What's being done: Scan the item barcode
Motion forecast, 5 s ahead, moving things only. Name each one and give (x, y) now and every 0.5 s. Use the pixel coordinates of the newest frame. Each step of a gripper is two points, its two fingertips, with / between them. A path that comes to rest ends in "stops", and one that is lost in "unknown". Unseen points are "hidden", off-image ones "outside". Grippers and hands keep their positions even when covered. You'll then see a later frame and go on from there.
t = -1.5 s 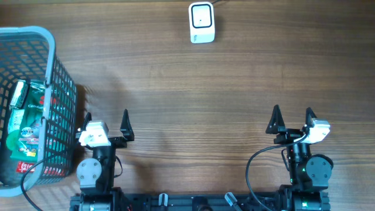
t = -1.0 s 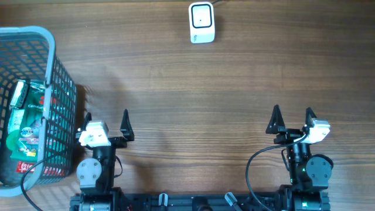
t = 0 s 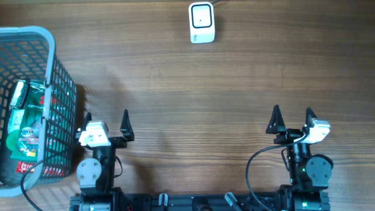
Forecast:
robot's left gripper: (92, 113)/(123, 111) (92, 113)/(123, 111) (92, 113)/(123, 111) (92, 113)/(123, 111) (92, 113)/(123, 111) (119, 108)/(148, 119) (113, 92)/(143, 103) (97, 59)/(129, 59) (1, 93)/(16, 58) (9, 131)/(10, 95) (14, 157)/(11, 123)

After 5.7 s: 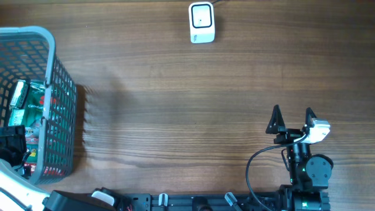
green 3M gloves pack: (35, 121) (36, 118) (37, 112) (23, 91) (46, 85) (105, 109) (136, 114) (191, 112) (231, 117) stops
robot's left gripper: (27, 164)/(24, 132) (35, 157)/(34, 126) (52, 122)/(52, 122) (17, 101)/(17, 101) (61, 108)/(61, 108) (107, 137)/(107, 137) (120, 134)/(120, 134) (180, 126)/(180, 126) (207, 124)/(218, 126) (141, 70)/(176, 67) outside

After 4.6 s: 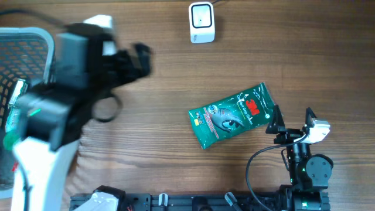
green-lidded jar: (17, 141) (17, 141) (17, 141) (17, 141) (14, 135) (12, 109) (71, 109) (129, 109) (176, 110) stops
robot's left gripper: (105, 64)/(141, 52) outside (6, 154)/(4, 124) (17, 157)/(14, 128) (29, 153)/(28, 139) outside (103, 97)/(116, 84) (161, 106)/(175, 100) (160, 108)/(188, 103) (23, 85)/(53, 50) outside

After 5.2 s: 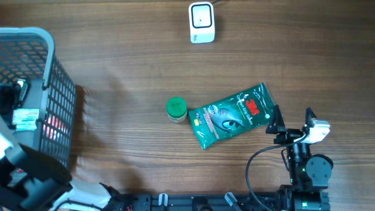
light teal wipes packet: (24, 120) hidden hidden (33, 97) (94, 73) hidden (138, 121) stops
small red and white packet: (54, 127) (54, 127) (54, 127) (54, 127) hidden (54, 127) (54, 127) (54, 127) (54, 127) (46, 122) (3, 93)
robot's left gripper: (11, 127)/(17, 99) (34, 133)/(40, 108) (38, 126)/(39, 122) outside (103, 97)/(109, 93) (138, 127)/(146, 121) (96, 81)/(126, 60) outside (31, 130)/(26, 105) (54, 132)/(54, 131) outside

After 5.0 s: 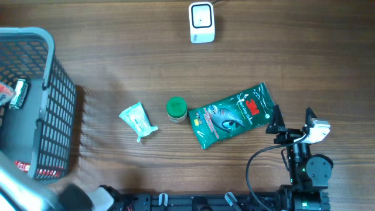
small red and white packet: (3, 93) (138, 89) (156, 111) stops
red Nescafe stick sachet: (37, 170) (37, 170) (37, 170) hidden hidden hidden hidden hidden hidden hidden (39, 156)
robot's left gripper: outside (132, 76)/(132, 76) (150, 104)/(151, 104) (128, 86)/(152, 66) (45, 77)/(70, 47) outside (31, 137)/(33, 106) (28, 165)/(33, 136) (37, 171)/(41, 144) (42, 170)/(42, 145) (36, 156)/(36, 156)

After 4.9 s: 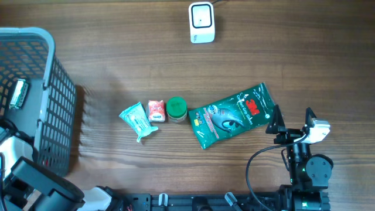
red Nescafe stick sachet: (37, 163) (48, 126) (47, 125) (44, 121) (41, 107) (61, 69) (171, 88) (215, 93) stops
robot's left gripper: (35, 162)/(35, 162) (43, 121)/(43, 121) (24, 116)/(27, 105) (46, 125)/(47, 123) (1, 95)/(1, 95) (86, 61)/(86, 61) (209, 74)/(209, 74) (213, 78)/(225, 91) (159, 45)/(195, 64) outside (17, 108)/(1, 80)

